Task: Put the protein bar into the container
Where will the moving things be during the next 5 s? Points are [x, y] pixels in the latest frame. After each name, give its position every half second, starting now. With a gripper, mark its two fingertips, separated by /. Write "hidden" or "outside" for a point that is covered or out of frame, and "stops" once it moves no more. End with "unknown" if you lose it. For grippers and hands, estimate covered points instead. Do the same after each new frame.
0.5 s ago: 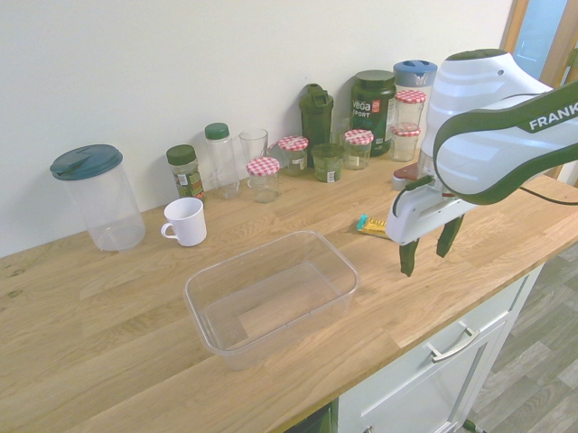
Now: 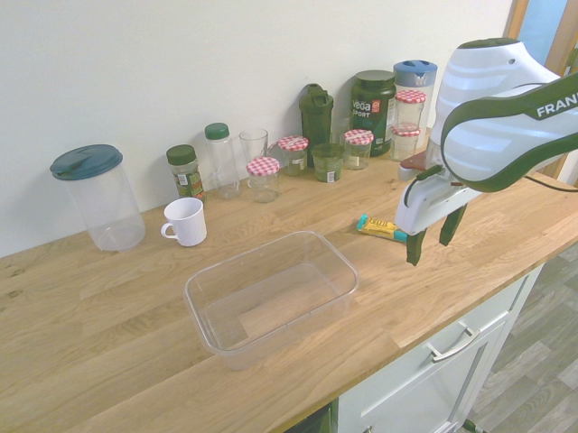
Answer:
yellow and teal protein bar: [387, 229] [387, 229] [387, 229] [387, 229] [387, 229] [387, 229] [392, 229] [409, 229] [426, 228] [423, 222] [392, 214]
robot gripper: [414, 264]/[443, 244] [402, 253]/[427, 231] [389, 242]/[411, 218] [385, 240]/[404, 215] [389, 245]/[406, 220] [389, 245]/[404, 222] [394, 242]/[404, 225] [411, 241]/[421, 223] [429, 240]/[437, 222] [426, 235]/[434, 215] [394, 229]/[405, 206]

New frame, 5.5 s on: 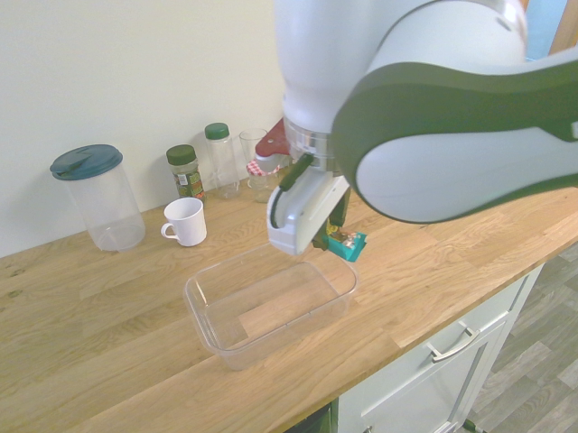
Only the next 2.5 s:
yellow and teal protein bar: [326, 235] [289, 260] [284, 281] [281, 293] [276, 301] [278, 312]
robot gripper: [322, 248]/[336, 225] [286, 273]/[300, 250] [282, 294]/[296, 272] [279, 305]/[293, 284] [274, 311]/[289, 286] [273, 314]/[293, 281]

